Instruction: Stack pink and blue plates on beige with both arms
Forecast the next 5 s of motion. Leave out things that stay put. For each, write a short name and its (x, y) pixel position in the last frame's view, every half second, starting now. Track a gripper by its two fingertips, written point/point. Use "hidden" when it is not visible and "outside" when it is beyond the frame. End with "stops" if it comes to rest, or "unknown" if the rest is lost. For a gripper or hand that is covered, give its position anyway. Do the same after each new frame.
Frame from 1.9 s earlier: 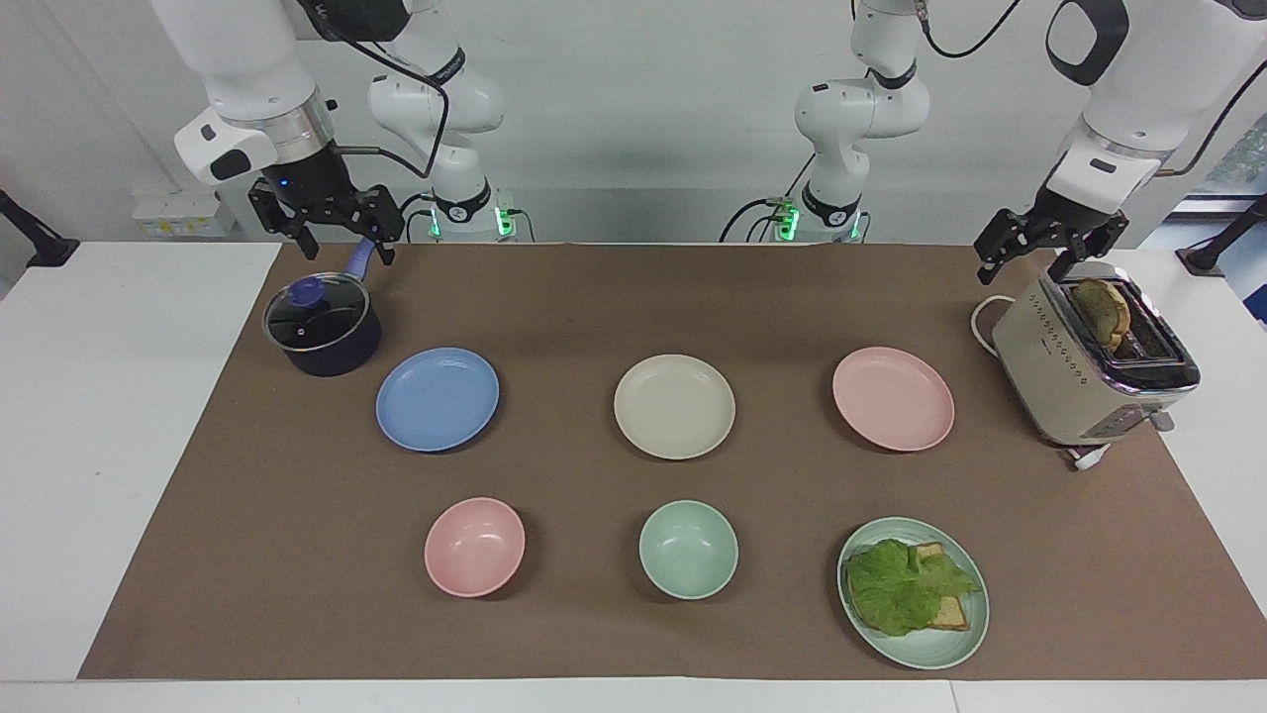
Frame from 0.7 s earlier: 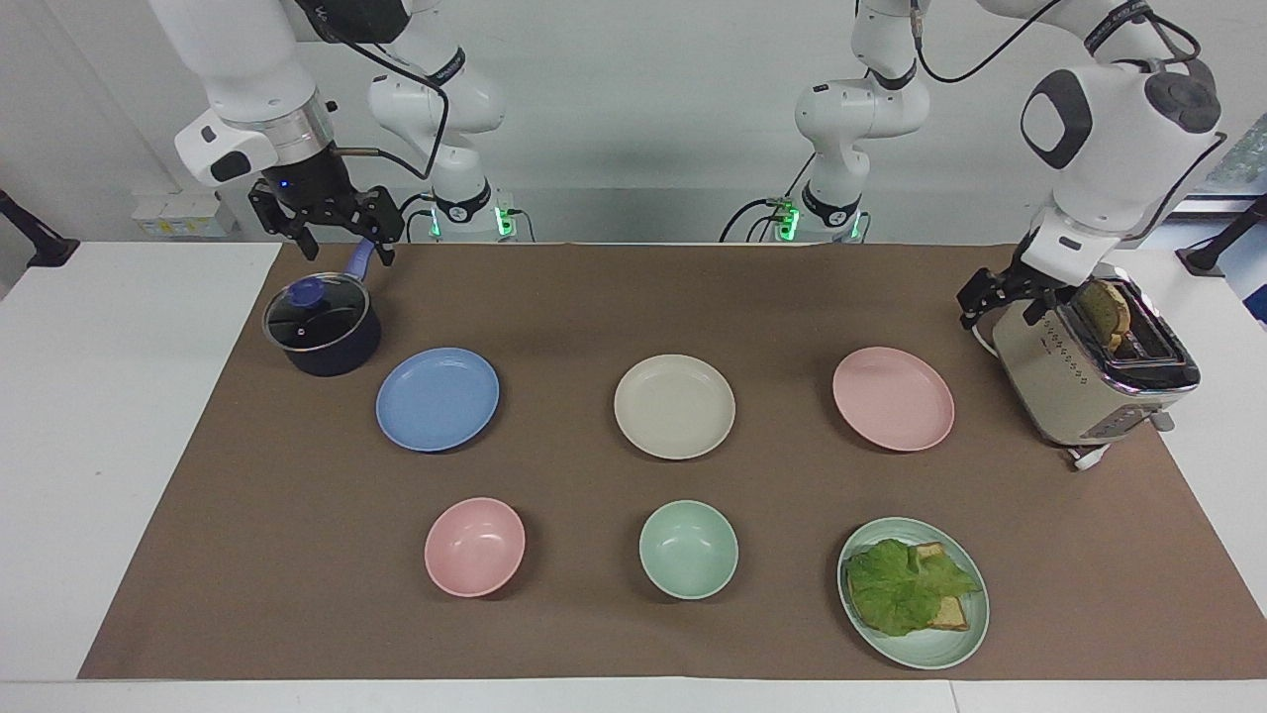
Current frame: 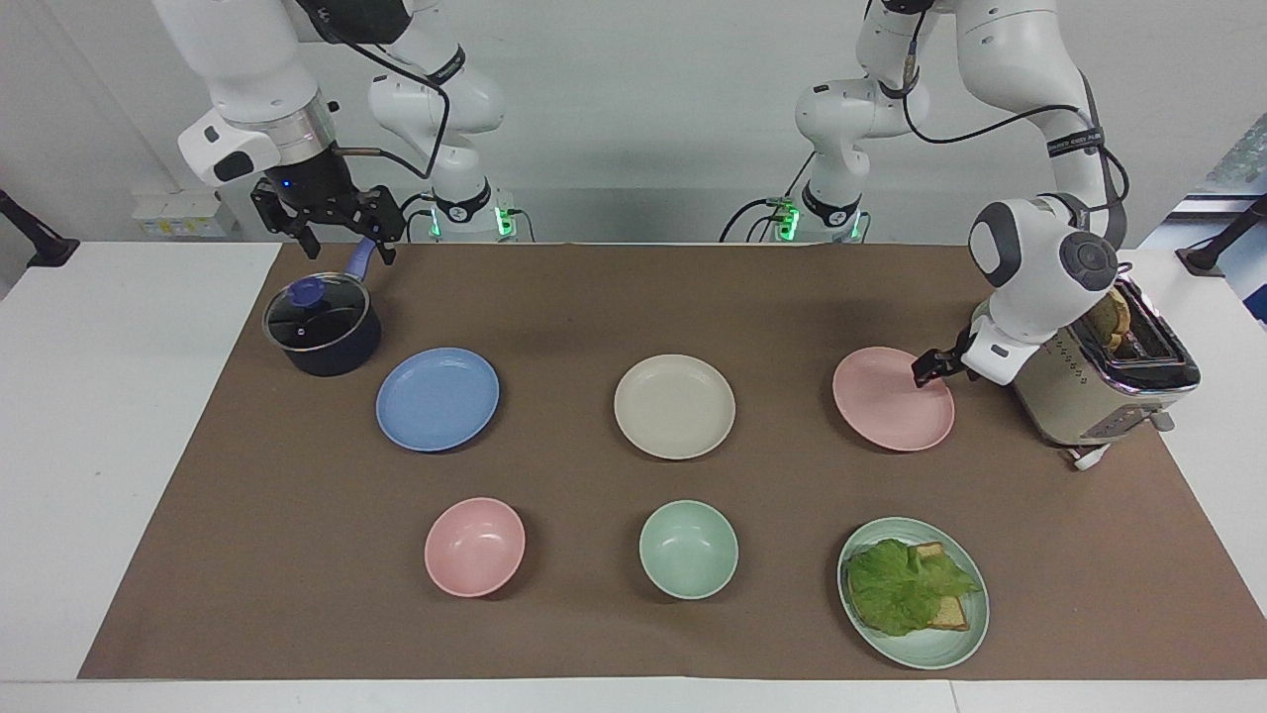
pink plate: (893, 398) (893, 398) (895, 396) (882, 382) (873, 377) (835, 379) (755, 382) (679, 389) (675, 397) stops
robot's left gripper: (921, 384)/(970, 377) (914, 373)/(959, 363) (919, 369)/(940, 364) (928, 365)/(931, 364) (933, 354)/(935, 354) (849, 357)/(851, 356) (768, 352)/(770, 352) (731, 369)/(736, 367) (724, 375)/(765, 365) (828, 401)/(877, 393) (911, 386)/(968, 385)
robot's right gripper: (317, 253)/(387, 258) (318, 252)/(387, 258) (316, 252)/(385, 258) (315, 252)/(385, 258) (315, 251)/(384, 257) (309, 251)/(379, 257) (293, 256)/(364, 262) (293, 258)/(363, 264) (292, 263)/(362, 269) (322, 318)/(385, 324) (338, 372)/(389, 373)

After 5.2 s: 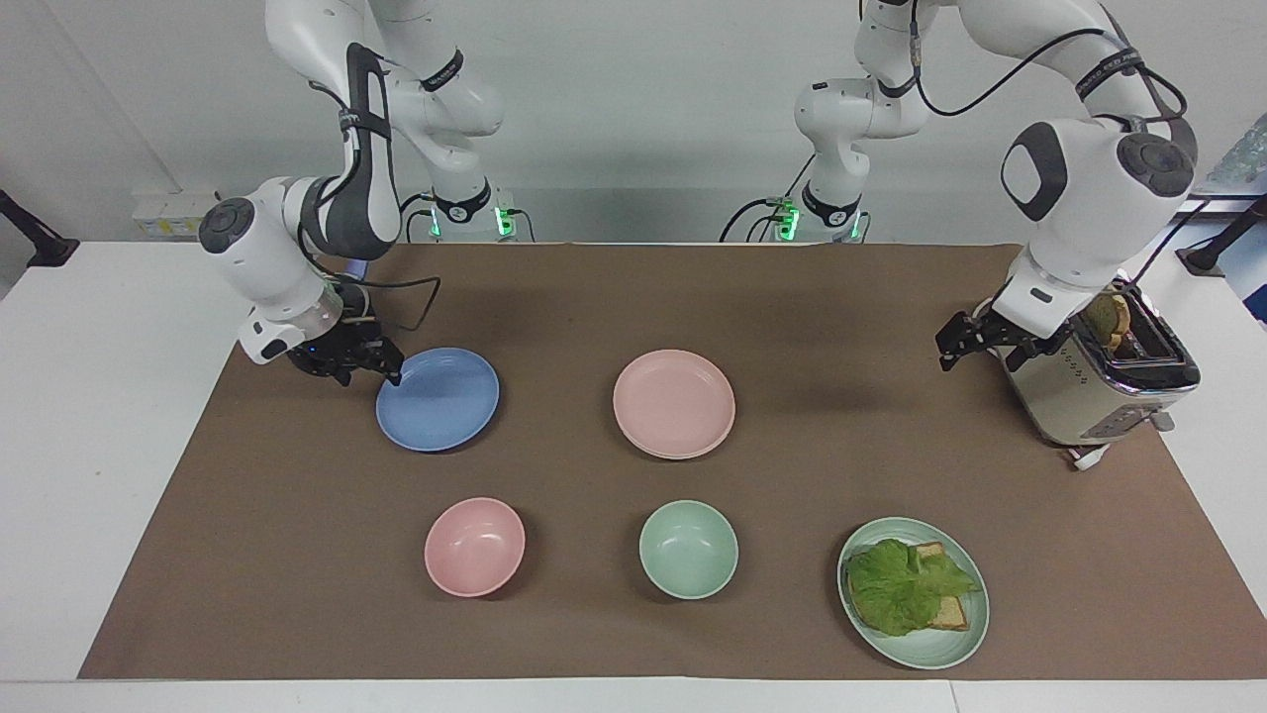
blue plate: (437, 398) (437, 398) (437, 398) (441, 398) (449, 391) (620, 378) (663, 394) (672, 396) stops
robot's left gripper: (944, 371)/(1004, 371) (981, 338)/(1048, 337) stops
robot's right gripper: (349, 381)/(396, 381) (366, 398)/(405, 395) (379, 399)/(395, 398) (393, 387)/(395, 387) (482, 377)/(484, 377) (583, 373)/(586, 373) (600, 388)/(603, 388) (609, 385)/(611, 385) (591, 384)/(625, 384) (510, 369)/(565, 371) (373, 346)/(433, 352)

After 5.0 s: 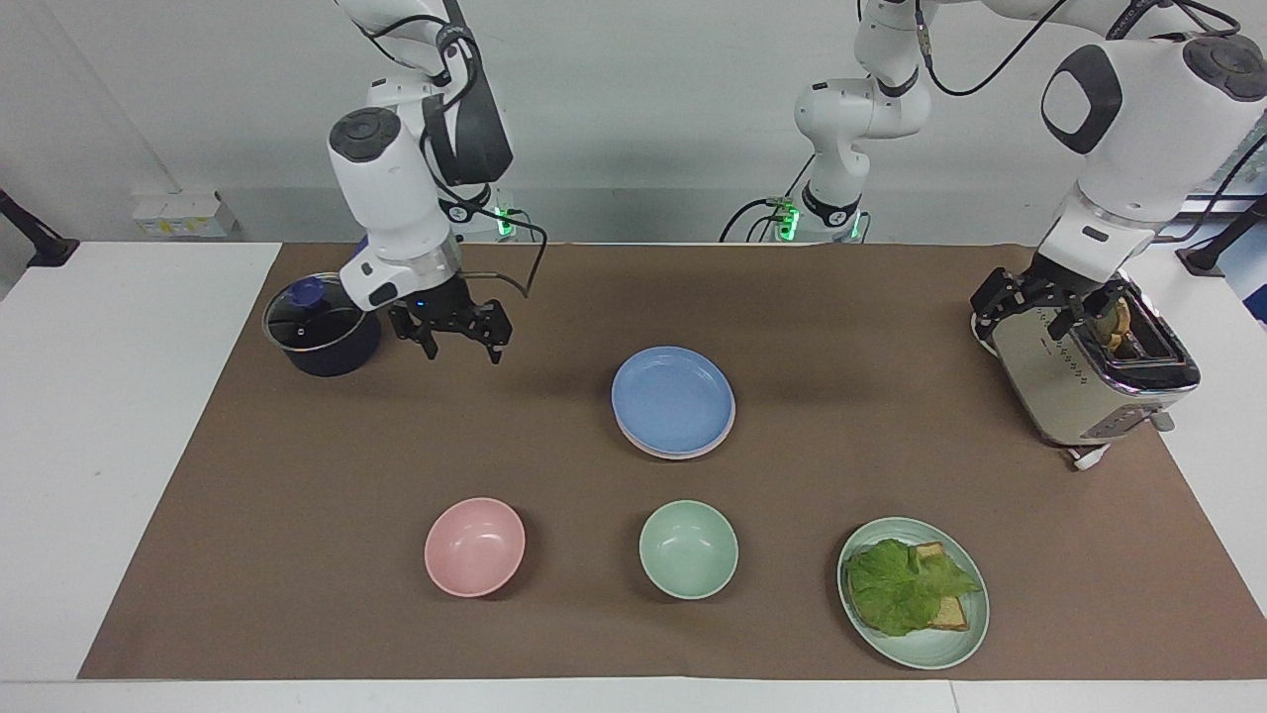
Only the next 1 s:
robot's right gripper: (363, 343)/(423, 350) (314, 281)/(381, 292) (316, 260)/(384, 269)

